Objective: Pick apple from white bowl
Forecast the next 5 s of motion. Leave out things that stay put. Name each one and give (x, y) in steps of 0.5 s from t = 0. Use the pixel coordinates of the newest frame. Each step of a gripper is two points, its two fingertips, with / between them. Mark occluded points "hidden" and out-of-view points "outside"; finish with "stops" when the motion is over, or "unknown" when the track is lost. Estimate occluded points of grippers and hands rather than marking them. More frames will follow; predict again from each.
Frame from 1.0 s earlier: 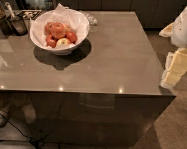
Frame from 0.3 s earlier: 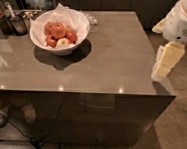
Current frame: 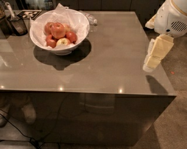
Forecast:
robot gripper: (147, 70)/(146, 26) (144, 68)/(144, 24) (133, 60)/(134, 21) (121, 49)/(121, 16) (110, 41)/(111, 10) (98, 32)/(102, 4) (92, 28)/(96, 1) (79, 25)/(85, 0) (71, 24)/(77, 0) (70, 23)/(76, 0) (63, 26)/(69, 3)

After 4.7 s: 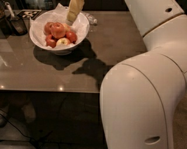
robot gripper: (69, 24)/(75, 0) (60, 27)/(66, 4) (55, 31)/(60, 8) (52, 35)/(57, 11) (49, 37)/(56, 14) (48, 38)/(55, 16) (49, 38)/(56, 20) (51, 38)/(58, 24) (52, 38)/(59, 26) (52, 38)/(59, 27) (51, 37)/(58, 26)

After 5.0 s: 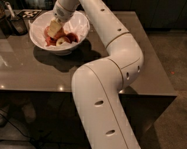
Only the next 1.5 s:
red apple: (57, 32) (53, 27) (50, 21) (47, 17)
robot gripper: (51, 37)/(58, 26) (47, 31)/(54, 21) (42, 25)/(50, 15) (39, 20)/(47, 11)

